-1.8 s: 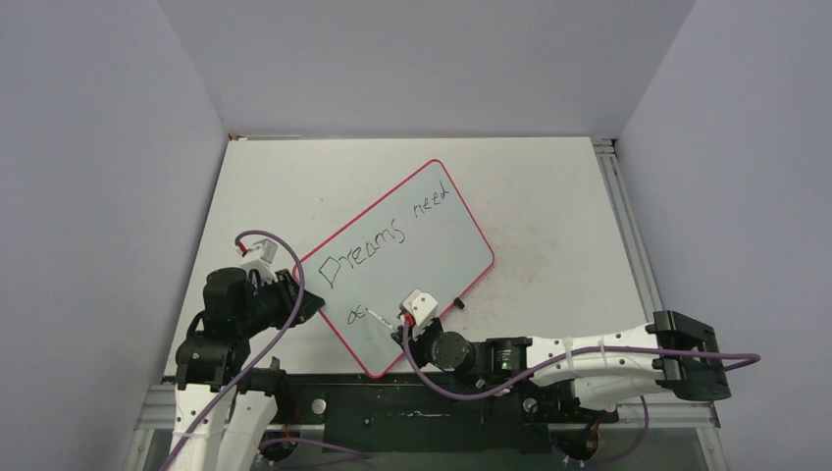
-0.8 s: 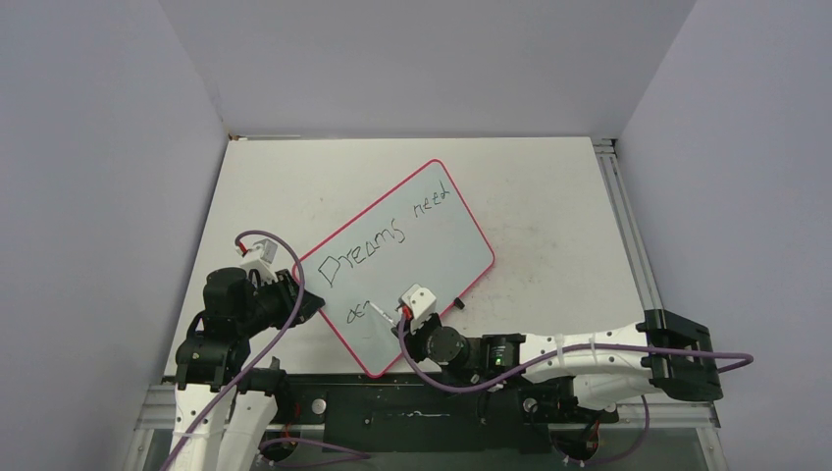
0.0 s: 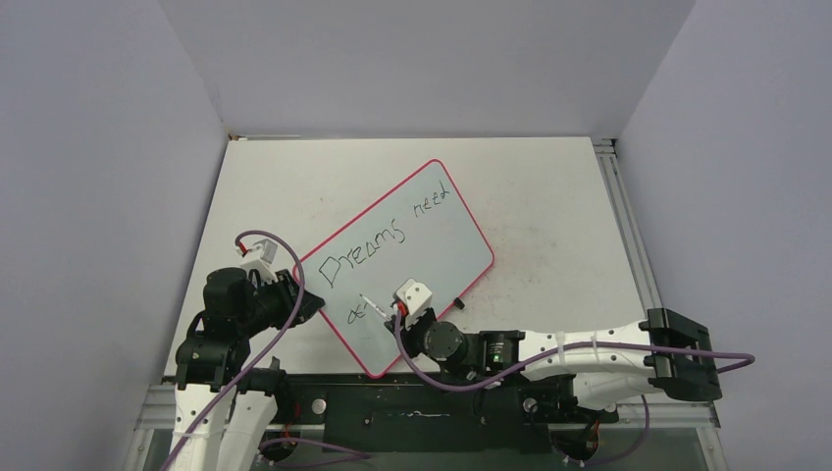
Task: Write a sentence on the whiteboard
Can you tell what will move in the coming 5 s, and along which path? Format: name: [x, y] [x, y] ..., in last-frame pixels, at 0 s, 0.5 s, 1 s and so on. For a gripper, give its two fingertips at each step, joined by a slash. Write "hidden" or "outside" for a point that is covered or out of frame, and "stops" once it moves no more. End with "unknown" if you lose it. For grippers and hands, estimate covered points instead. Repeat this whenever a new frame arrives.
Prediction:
robot's right gripper: [387, 320]/[392, 315] [386, 323]/[391, 318] [392, 331]/[396, 326] [396, 338]/[400, 334] [400, 336]/[404, 331] [395, 327]/[400, 322] [395, 328]/[400, 324] [395, 330]/[400, 326] [397, 333]/[402, 329] [399, 329]/[404, 325] [397, 326]/[402, 321]

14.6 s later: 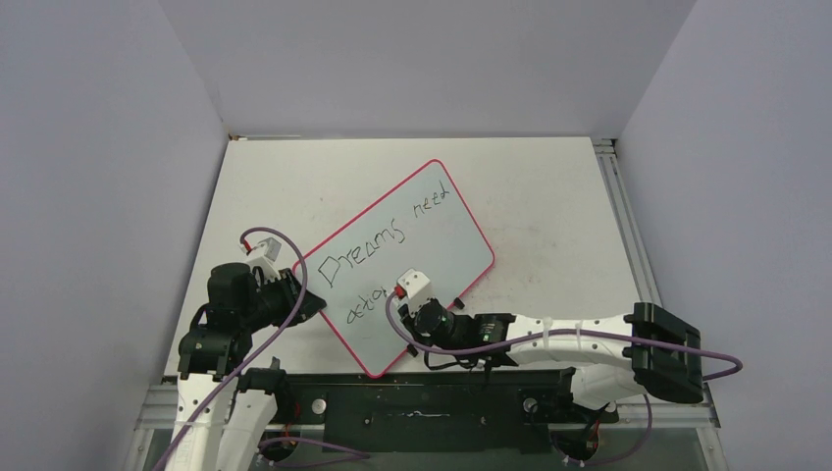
white marker pen: [404, 314] [404, 308] [404, 310] [412, 301] [424, 292] [432, 326] [432, 344] [428, 349] [416, 336] [416, 325] [416, 328]
robot's left gripper: [318, 302]/[324, 301] [318, 303]/[324, 301] [318, 303]/[324, 301] [304, 308]/[328, 302] [287, 270]/[316, 280] [358, 270]/[372, 302] [420, 316]/[421, 357] [420, 351]/[420, 355] [412, 344]/[414, 349] [410, 330]/[411, 334] [413, 337]/[414, 341]
robot's right gripper: [407, 322]/[411, 318] [406, 318]/[411, 314] [407, 320]/[411, 316] [412, 321]/[416, 316] [427, 305]/[432, 300] [441, 341]/[443, 338] [435, 357]/[436, 353] [433, 357]/[435, 354] [429, 343]/[444, 321] [425, 330]/[441, 313] [414, 330]/[426, 318]

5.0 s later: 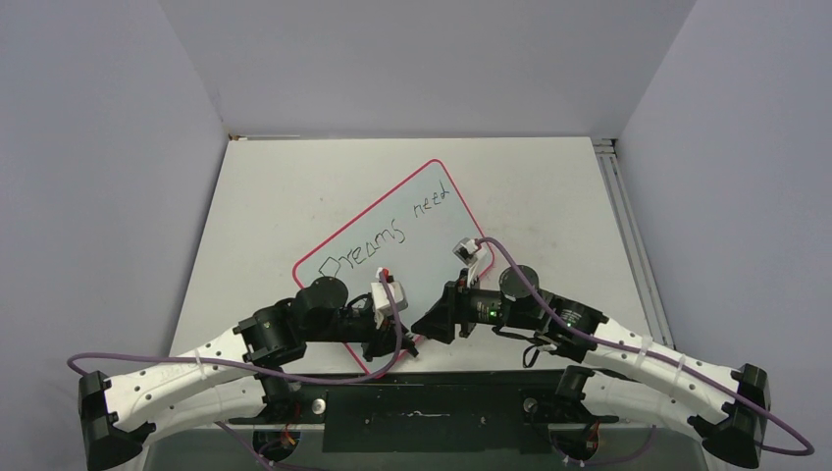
white marker pen: [416, 328] [418, 331] [424, 328] [437, 308] [447, 293] [446, 293] [436, 287] [426, 288] [422, 288] stops
robot's left gripper: [413, 338]/[414, 342] [414, 340]/[415, 344] [413, 336]/[416, 348] [389, 278]/[413, 303] [338, 301]/[363, 306] [333, 339]/[358, 334] [335, 326]/[355, 322] [337, 322]/[348, 319] stops
robot's right gripper: [413, 327]/[424, 316] [411, 332]/[415, 326] [412, 329]/[415, 326] [441, 288]/[446, 284] [434, 288]/[439, 284] [436, 286]/[439, 282] [428, 281]/[431, 277] [414, 287]/[417, 283] [408, 284]/[411, 280] stops

